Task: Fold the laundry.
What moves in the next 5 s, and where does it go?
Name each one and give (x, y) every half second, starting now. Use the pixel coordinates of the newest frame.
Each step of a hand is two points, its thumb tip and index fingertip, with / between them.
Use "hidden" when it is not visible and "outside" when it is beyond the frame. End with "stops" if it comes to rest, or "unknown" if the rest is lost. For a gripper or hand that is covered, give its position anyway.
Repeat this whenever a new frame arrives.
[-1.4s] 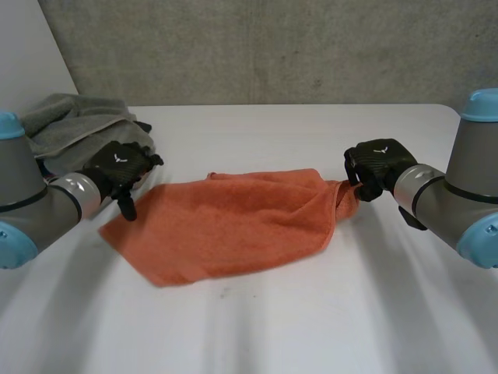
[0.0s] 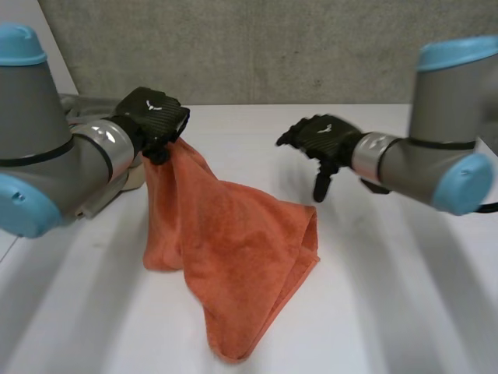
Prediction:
orange towel: (230, 247) (208, 117) (231, 104) (289, 203) (292, 204) (296, 201) (296, 195) (280, 183) (271, 178) (273, 182) (279, 193)
left robot hand: (159, 160)/(177, 140) (138, 70)/(156, 54) (161, 101)/(179, 78) (191, 216)/(214, 173) (169, 197)/(198, 151) (194, 199)/(222, 167) (196, 197)/(216, 178) (177, 203)/(191, 184) (161, 206)/(173, 187) (151, 204)/(166, 186) (136, 212)/(156, 194)
right robot hand: (318, 199)/(279, 143) (334, 90)/(319, 57) (352, 112)/(344, 88) (384, 233)/(361, 197) (410, 213)/(387, 185) (417, 195)/(408, 183) (426, 179)/(419, 168) (402, 188)/(396, 175) (393, 193)/(388, 181) (405, 195)/(400, 184) (423, 209)/(414, 199)

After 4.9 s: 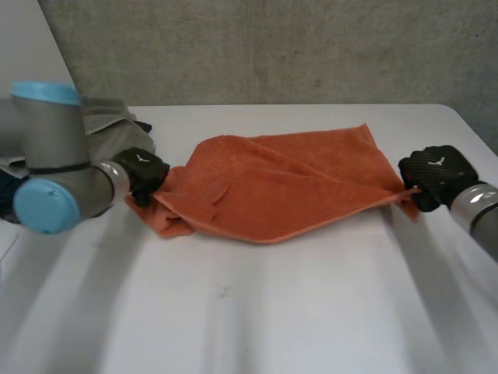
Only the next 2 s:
orange towel: (275, 185) (294, 227) (287, 196) (280, 165) (280, 160)
left robot hand: (143, 203)/(160, 185) (110, 247)/(138, 230) (119, 211)/(140, 192) (127, 175)/(141, 155) (127, 172)/(138, 151)
right robot hand: (415, 197)/(409, 187) (455, 259)/(432, 245) (434, 227)/(419, 215) (413, 196)/(406, 185) (425, 198)/(423, 188)

